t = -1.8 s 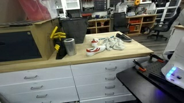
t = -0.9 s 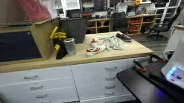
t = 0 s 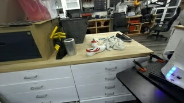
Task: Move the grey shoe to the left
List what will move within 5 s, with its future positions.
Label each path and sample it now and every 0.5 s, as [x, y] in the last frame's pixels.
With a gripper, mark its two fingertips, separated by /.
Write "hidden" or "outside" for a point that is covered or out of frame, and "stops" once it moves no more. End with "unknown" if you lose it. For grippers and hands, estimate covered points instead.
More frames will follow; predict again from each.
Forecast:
dark grey shoe: [124, 37] [124, 37] [124, 37] [124, 37] [124, 37] [124, 37] [124, 37] [124, 37] [124, 37] [123, 34] [119, 31]
gripper: [150, 25]/[144, 27] [138, 25]/[133, 26] [135, 25]/[131, 26] [131, 32]/[127, 33] [123, 34]/[119, 35] [119, 33]/[115, 34] [119, 36]/[115, 37] [119, 37]/[117, 38] [119, 37]/[118, 37] [118, 34]/[118, 34] [114, 30]/[113, 30]

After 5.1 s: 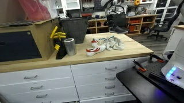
dark grey shoe: [118, 30] [114, 35] [110, 40] stops
gripper: [112, 30]/[112, 30] [107, 32]/[106, 32] [120, 29]/[117, 29] [129, 30]/[125, 31] [119, 31]/[115, 32] [112, 33]/[108, 34] [109, 35]/[105, 36] [109, 36]/[105, 37] [105, 36]/[101, 37] [103, 37]/[99, 39] [106, 37]/[101, 39]

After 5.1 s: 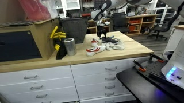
dark grey shoe: [110, 40] [110, 40] [109, 40] [109, 40] [106, 37] [101, 36] [95, 38] [89, 39] [80, 45] stops
gripper: [106, 38]/[101, 40] [104, 40]/[100, 42] [103, 40]/[102, 41] [102, 40]/[102, 40] [99, 37]/[98, 37] [93, 37]/[93, 37] [88, 38]/[87, 38] [82, 37]/[82, 37] [80, 34]/[77, 35] [83, 35]/[77, 35] [92, 36]/[87, 37]

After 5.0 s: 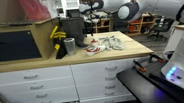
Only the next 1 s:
gripper: [92, 36]/[87, 37] [98, 36]/[93, 38] [98, 38]/[93, 39]

